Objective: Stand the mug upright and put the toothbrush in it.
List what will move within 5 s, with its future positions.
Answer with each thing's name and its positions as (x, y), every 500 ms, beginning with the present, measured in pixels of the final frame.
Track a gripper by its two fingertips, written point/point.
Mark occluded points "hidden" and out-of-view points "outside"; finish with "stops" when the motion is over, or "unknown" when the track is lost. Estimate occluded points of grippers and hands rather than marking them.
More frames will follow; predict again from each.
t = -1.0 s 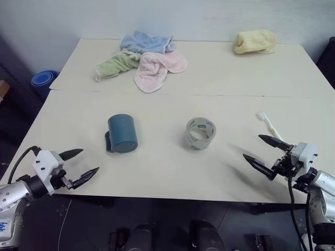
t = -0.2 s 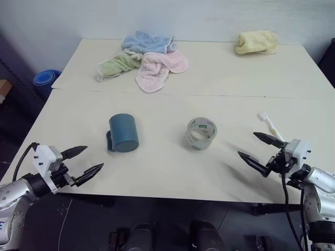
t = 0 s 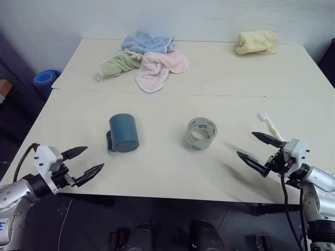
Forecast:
clear tape roll: (200, 133) (200, 133) (200, 133) (200, 133) (200, 133) (200, 133) (202, 133) (247, 118) (312, 130) (312, 130) (320, 136)
white and yellow toothbrush: (277, 134) (277, 134) (277, 134) (277, 134) (277, 134) (277, 134) (277, 134) (279, 135) (272, 130) (272, 130) (281, 135)
left gripper: (88, 147)/(104, 164) (70, 120)/(90, 132) (72, 134)/(92, 145) (71, 151)/(88, 156) (109, 145)/(111, 147) (110, 150)/(118, 175) (116, 149)/(126, 172) (124, 143)/(134, 167) (128, 138)/(138, 162) (107, 143)/(120, 163) (48, 165)/(69, 168)
right gripper: (251, 132)/(237, 152) (253, 109)/(234, 127) (248, 121)/(232, 139) (238, 121)/(224, 144) (227, 127)/(217, 154) (204, 133)/(203, 161) (197, 136)/(197, 154) (240, 126)/(238, 132) (303, 132)/(300, 135) (317, 111)/(300, 129) (227, 119)/(219, 147)

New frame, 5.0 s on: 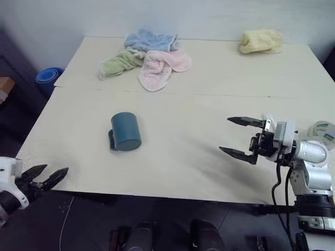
blue mug: (125, 132) (123, 132) (130, 130) (134, 129) (141, 127) (183, 125) (192, 128) (190, 131) (184, 132) (186, 131) (186, 131)
clear tape roll: (320, 136) (317, 135) (318, 137) (321, 139) (321, 139) (319, 137) (319, 138) (320, 138) (314, 134) stops
white and yellow toothbrush: (281, 135) (278, 135) (280, 136) (283, 138) (283, 138) (281, 136) (281, 136) (282, 137) (275, 133) (278, 134) (270, 134)
left gripper: (48, 165)/(69, 168) (106, 141)/(108, 143) (118, 135)/(119, 138) (125, 129)/(125, 132) (132, 117)/(131, 122) (172, 108)/(173, 111) (161, 119)/(164, 128) (128, 139)/(133, 160) (133, 142)/(140, 168) (143, 143)/(150, 169) (142, 143)/(150, 169)
right gripper: (227, 119)/(219, 147) (221, 124)/(214, 152) (224, 124)/(215, 152) (231, 128)/(221, 154) (241, 131)/(229, 157) (262, 143)/(245, 166) (282, 149)/(262, 169) (308, 160)/(284, 176) (294, 127)/(276, 143) (283, 130)/(269, 137) (269, 134)/(266, 136)

